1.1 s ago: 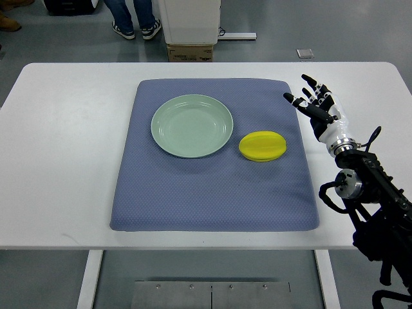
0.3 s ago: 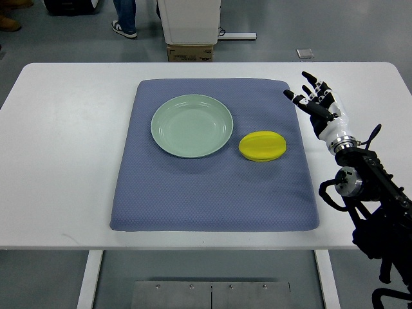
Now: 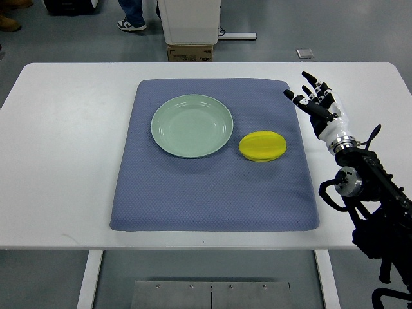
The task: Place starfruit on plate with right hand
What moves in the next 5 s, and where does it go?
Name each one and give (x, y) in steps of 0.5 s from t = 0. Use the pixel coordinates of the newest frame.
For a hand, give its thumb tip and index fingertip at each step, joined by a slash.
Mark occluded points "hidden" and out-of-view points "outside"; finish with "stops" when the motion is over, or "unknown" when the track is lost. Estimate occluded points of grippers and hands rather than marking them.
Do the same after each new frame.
right robot hand: (285, 92)/(303, 73) (286, 91)/(304, 73) (286, 88)/(305, 71) (286, 87)/(305, 70) (282, 89)/(300, 68) (266, 112)/(277, 80) (256, 132)/(261, 95) (254, 145)/(255, 107) (253, 157)/(249, 119) (252, 159)/(248, 126) (252, 152)/(249, 124)

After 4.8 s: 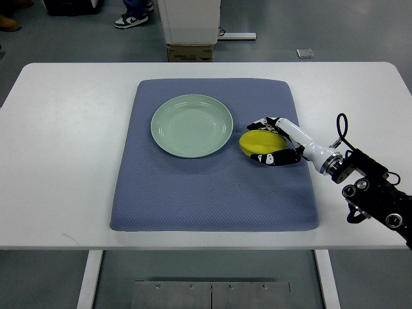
yellow starfruit: (263, 145) (265, 134) (263, 107) (224, 99) (191, 115) (197, 127) (198, 133) (203, 131) stops
right robot hand: (251, 156)/(248, 127) (252, 143)/(250, 116) (249, 116)/(248, 88) (210, 108)/(208, 80) (179, 125)/(174, 97) (185, 138)/(178, 112) (187, 145)/(179, 118) (191, 149)/(180, 114) (195, 136)/(187, 99) (227, 115)/(230, 86) (260, 95)/(273, 73)

